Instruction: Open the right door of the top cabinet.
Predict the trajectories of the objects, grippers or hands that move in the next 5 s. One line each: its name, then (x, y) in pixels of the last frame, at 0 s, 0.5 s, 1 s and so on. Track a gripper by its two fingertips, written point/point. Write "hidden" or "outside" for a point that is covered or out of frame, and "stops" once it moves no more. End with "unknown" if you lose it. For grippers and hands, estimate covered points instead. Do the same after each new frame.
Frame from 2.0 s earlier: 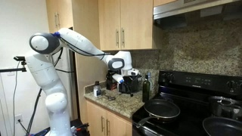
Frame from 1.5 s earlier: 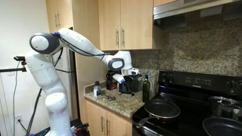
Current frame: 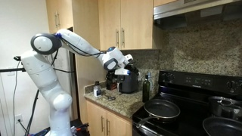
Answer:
gripper: (138, 75)/(131, 75) (132, 63)/(125, 64) (132, 62)/(125, 63) (131, 54)/(124, 56) (130, 48)/(122, 50) (120, 31)/(112, 33) (120, 33)/(112, 35) (118, 38)/(111, 40) (119, 38)/(113, 40) (122, 36)/(116, 37) (124, 38)/(118, 39)

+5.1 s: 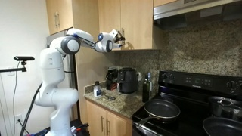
gripper: (124, 39)/(118, 40) (124, 41)/(119, 42) (123, 41)/(121, 42) (123, 41)/(122, 41) (122, 41)/(121, 41) (120, 41)/(119, 41) (119, 40)/(118, 41) (118, 40)/(117, 40) stops

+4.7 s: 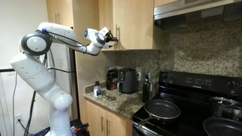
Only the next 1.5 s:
gripper: (117, 40)/(116, 40) (117, 39)/(116, 40) (117, 38)/(116, 38) (119, 21)/(119, 21)

